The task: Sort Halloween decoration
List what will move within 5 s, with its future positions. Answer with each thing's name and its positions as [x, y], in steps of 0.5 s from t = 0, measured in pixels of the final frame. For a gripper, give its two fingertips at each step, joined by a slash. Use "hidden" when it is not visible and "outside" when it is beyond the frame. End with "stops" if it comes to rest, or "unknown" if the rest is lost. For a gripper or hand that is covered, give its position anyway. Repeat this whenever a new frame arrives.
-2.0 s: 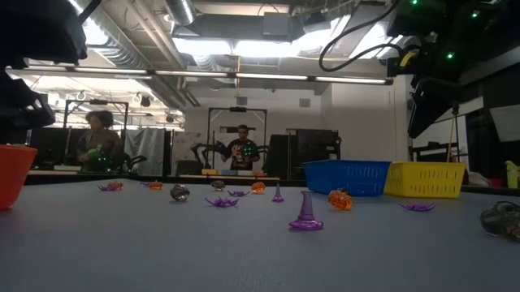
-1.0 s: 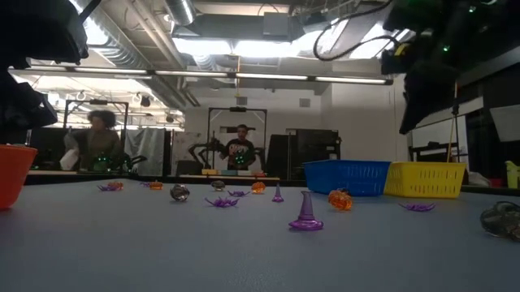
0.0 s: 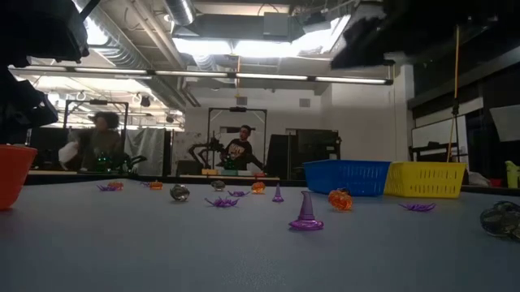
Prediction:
orange translucent pumpkin: [340, 200] [340, 200] [340, 200] [341, 200] [344, 201] [328, 187] [333, 128] [358, 87] [389, 116] [410, 146] [412, 151]
robot's left gripper: outside outside outside outside outside outside outside outside [3, 146]/outside stops
robot's right gripper: [356, 60]/[332, 71] [356, 182]/[329, 173] [358, 216]/[331, 201] [354, 215]/[331, 202] [348, 211]/[336, 205] [331, 195]/[321, 189] [328, 138]/[318, 134] [362, 87]/[354, 84] [392, 119]/[387, 115] [418, 152]/[414, 148] [414, 152]/[410, 148]

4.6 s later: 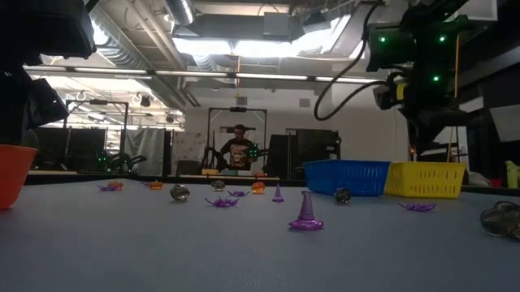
robot's right gripper: [418, 152]/[414, 148] [412, 152]/[409, 148] [412, 152]/[408, 148] [414, 155]/[406, 145] [415, 156]/[405, 144] [415, 156]/[405, 144] [409, 132]/[404, 140] [423, 114]/[421, 131] [389, 92]/[400, 115] [400, 168]/[419, 174] [405, 202]/[422, 205]

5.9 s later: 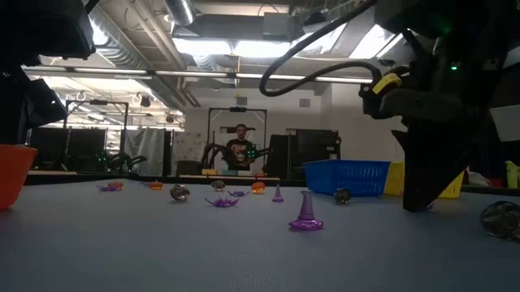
purple plastic spider: [418, 207] [418, 207] [418, 206] [404, 180] [357, 118] [340, 122] [341, 145] [332, 144] stops
robot's left gripper: [1, 144]/outside [1, 144]/outside [1, 144]/outside [2, 143]/outside [23, 142]/outside [124, 139]/[119, 129] [190, 126]/[195, 118] [208, 118]/[214, 111] [209, 121]/[215, 116] [209, 123]/[215, 119] [206, 133]/[213, 129]
robot's right gripper: [410, 215]/[418, 214] [411, 216]/[418, 215] [413, 215]/[414, 215] [405, 196]/[405, 196] [347, 112]/[348, 112] [339, 126]/[339, 126] [340, 149]/[340, 149] [329, 150]/[329, 150] [327, 150]/[328, 149] [327, 150]/[328, 149] [322, 149]/[323, 148]

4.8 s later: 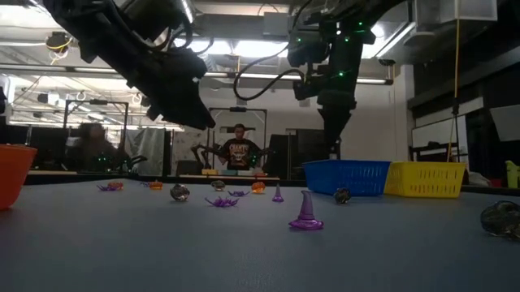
robot's left gripper: [207, 129]/[213, 126] [203, 134]/[212, 130] [200, 134]/[210, 132] [201, 134]/[211, 131] [201, 135]/[211, 131] [216, 134]/[224, 129] [216, 174]/[224, 172] [220, 190]/[228, 190] [218, 193]/[226, 194] stops
robot's right gripper: [327, 150]/[328, 149] [318, 148]/[320, 146] [318, 148]/[320, 146] [318, 148]/[320, 146] [318, 148]/[320, 146] [318, 148]/[319, 146] [314, 147]/[316, 145] stops

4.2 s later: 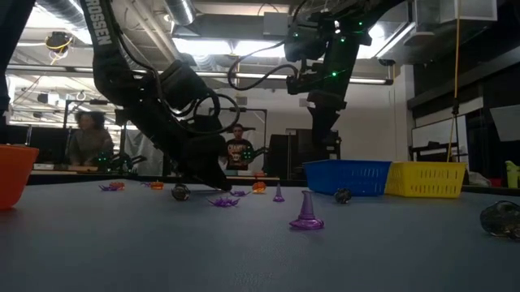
robot's left gripper: [218, 193]/[224, 194] [218, 194]/[223, 194] [219, 194]/[222, 194] [219, 194]/[222, 194] [220, 193]/[223, 193] [226, 187]/[229, 187] [227, 152]/[230, 151] [178, 118]/[178, 112] [15, 94]/[15, 82] outside outside
robot's right gripper: [313, 147]/[315, 145] [313, 147]/[315, 145] [313, 147]/[315, 145] [313, 147]/[315, 145] [313, 147]/[315, 145] [313, 147]/[315, 145] [311, 146]/[313, 144] [302, 142]/[305, 141] [298, 141]/[301, 139] [292, 138]/[296, 137] [293, 138]/[295, 136]

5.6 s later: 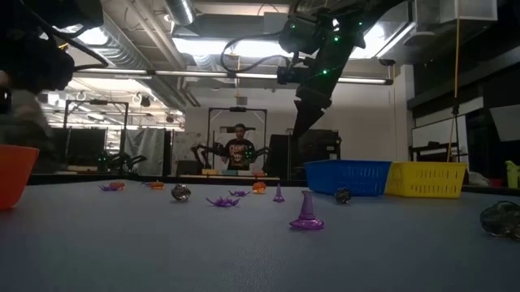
purple plastic spider: [238, 193] [238, 193] [238, 193] [238, 193] [238, 193] [238, 193] [238, 193] [238, 193] [240, 191] [250, 174] [274, 136]
robot's left gripper: outside outside outside [7, 126]/[6, 105] [15, 129]/[14, 109] [26, 132]/[26, 114] [29, 131]/[29, 113] [28, 131]/[29, 113] [28, 131]/[29, 113] [28, 131]/[28, 113] [47, 127]/[48, 109]
robot's right gripper: [294, 139]/[296, 137] [293, 139]/[295, 136] [278, 130]/[278, 130] [259, 108]/[251, 111] [235, 155]/[226, 151] [237, 193]/[229, 187] [241, 200]/[233, 195] [242, 201]/[237, 198] [239, 200]/[238, 199] [244, 174]/[243, 173] [289, 131]/[287, 131]

